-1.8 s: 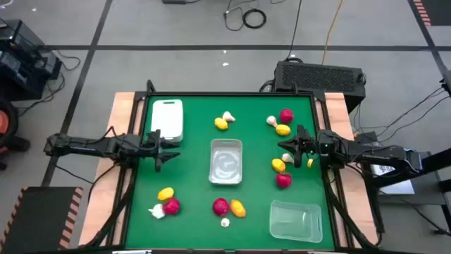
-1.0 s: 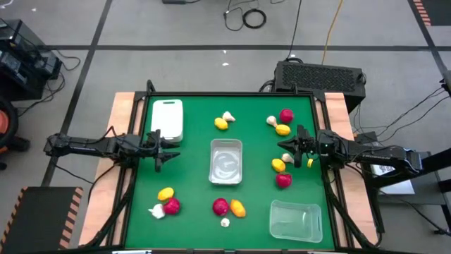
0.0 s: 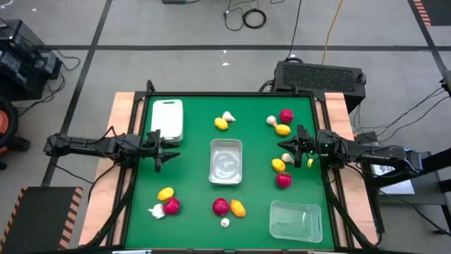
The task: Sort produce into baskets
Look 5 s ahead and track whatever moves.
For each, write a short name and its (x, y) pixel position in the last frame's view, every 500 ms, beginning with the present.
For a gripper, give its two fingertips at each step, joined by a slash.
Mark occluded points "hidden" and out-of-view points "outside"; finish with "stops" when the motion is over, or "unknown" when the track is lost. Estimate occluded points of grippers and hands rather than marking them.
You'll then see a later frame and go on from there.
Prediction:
robot's left gripper: (180, 147)/(180, 154) (180, 147)/(180, 154) (180, 147)/(180, 154) (180, 147)/(180, 154) (181, 145)/(181, 151) (179, 140)/(178, 146) (182, 142)/(181, 150) (165, 164)/(164, 172) (161, 173)/(160, 182) (164, 181)/(161, 196) (167, 182)/(164, 199)
robot's right gripper: (277, 144)/(277, 144) (277, 144)/(277, 144) (277, 144)/(277, 144) (277, 144)/(277, 144) (277, 142)/(277, 142) (281, 135)/(281, 135) (269, 131)/(269, 131) (248, 153)/(248, 152) (244, 163)/(241, 156) stops

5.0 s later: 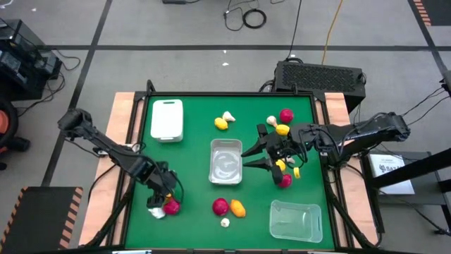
yellow lemon: (166, 193) hidden hidden hidden hidden (165, 109) (171, 108) (174, 111) (175, 118) (177, 119) hidden
robot's left gripper: (167, 182)/(164, 199) (167, 182)/(165, 198) (167, 182)/(166, 197) (170, 175)/(170, 185) (170, 127)/(176, 135) (162, 113)/(168, 118) (165, 109)/(172, 115) (171, 109)/(177, 114) (170, 107)/(179, 115) (188, 113)/(194, 124) (216, 143)/(214, 156)
robot's right gripper: (243, 164)/(241, 156) (243, 165)/(241, 157) (243, 165)/(241, 157) (243, 164)/(241, 156) (241, 154)/(240, 147) (237, 151)/(236, 144) (234, 151)/(234, 145) (234, 155)/(235, 149) (234, 155)/(235, 149) (234, 155)/(235, 149) (239, 168)/(239, 163)

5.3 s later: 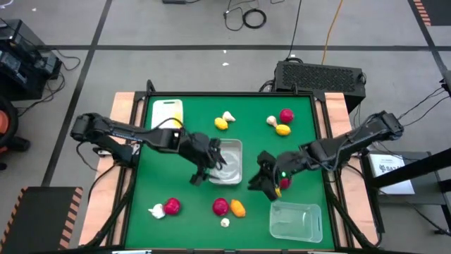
orange-yellow lemon: (237, 208) (237, 208) hidden hidden hidden hidden hidden hidden (170, 113) (166, 113) (164, 117)
robot's left gripper: (226, 166)/(220, 180) (244, 201)/(237, 216) (243, 205)/(235, 217) (243, 204)/(234, 216) (242, 204)/(233, 215) (241, 204)/(234, 214) (247, 201)/(241, 211) (224, 153)/(222, 166) (176, 113)/(181, 122) (162, 116)/(171, 120) (161, 115)/(170, 117)
robot's right gripper: (248, 190)/(249, 185) (272, 224)/(270, 217) (275, 225)/(274, 218) (273, 222)/(272, 214) (273, 222)/(272, 214) (272, 221)/(271, 213) (272, 221)/(272, 213) (264, 208)/(264, 201) (249, 181)/(251, 175) (238, 155)/(241, 150) (244, 143)/(245, 137)

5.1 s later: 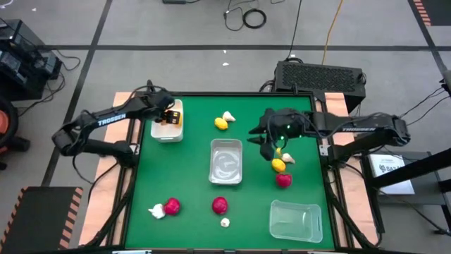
yellow lemon: (278, 165) (278, 165) (278, 165) (278, 165) (278, 165) (278, 165) (278, 165) (278, 166) (272, 161) (260, 152) (252, 148)
robot's left gripper: (161, 116)/(170, 118) (162, 115)/(173, 118) (162, 114)/(174, 117) (184, 105)/(193, 113) (202, 113)/(208, 124) (202, 113)/(208, 124) (202, 113)/(208, 123) (202, 113)/(208, 123) (201, 113)/(207, 123) (216, 118)/(217, 130) (240, 133)/(235, 150)
robot's right gripper: (247, 140)/(248, 134) (250, 133)/(251, 127) (247, 130)/(249, 125) (257, 138)/(259, 132) (273, 151)/(279, 145) (276, 160)/(287, 153) (271, 165)/(283, 159) (272, 169)/(283, 162) (273, 168)/(279, 164) (256, 153)/(260, 148) (248, 151)/(249, 147)

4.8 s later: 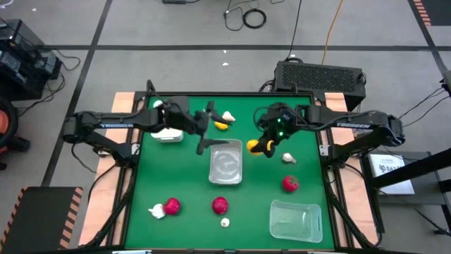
yellow lemon: (254, 147) (249, 149) (245, 151) (244, 151) (243, 151) (214, 140) (183, 129) (169, 125) (171, 129) (173, 131) (173, 132)
robot's left gripper: (232, 126)/(229, 143) (244, 138)/(238, 155) (247, 143)/(240, 159) (247, 146)/(240, 160) (245, 146)/(241, 157) (213, 123)/(212, 133) (169, 117)/(172, 125) (162, 124)/(165, 133) (161, 123)/(166, 133) (181, 112)/(186, 121) (189, 107)/(194, 116)
robot's right gripper: (252, 151)/(254, 146) (244, 151)/(245, 148) (243, 152)/(244, 149) (241, 153)/(242, 150) (241, 149)/(242, 145) (248, 133)/(251, 128) (248, 132)/(251, 126) (249, 132)/(252, 126) (261, 131)/(267, 124) (271, 136)/(278, 128) (274, 136)/(280, 126)

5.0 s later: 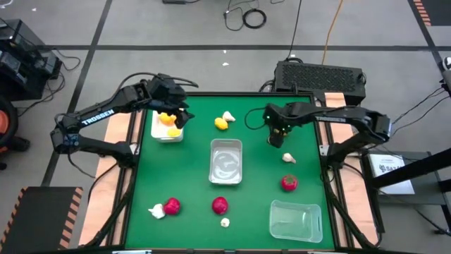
yellow lemon: (283, 130) (283, 130) (283, 130) hidden (218, 118) (192, 116) (171, 119) (171, 123) (168, 125) (164, 127) (161, 129)
robot's left gripper: (189, 107)/(194, 116) (188, 108)/(194, 115) (189, 110)/(196, 118) (183, 103)/(189, 111) (168, 98)/(173, 108) (168, 93)/(173, 102) (167, 91)/(173, 100) (166, 91)/(172, 100) (166, 94)/(172, 103) (166, 111)/(171, 120) (205, 118)/(207, 129)
robot's right gripper: (274, 136)/(280, 126) (278, 135)/(284, 124) (282, 137)/(286, 127) (280, 134)/(284, 127) (237, 125)/(241, 118) (187, 121)/(190, 114) (167, 123)/(170, 117) (167, 128)/(172, 119) (173, 131)/(178, 120) (229, 135)/(231, 123) (253, 139)/(257, 126)

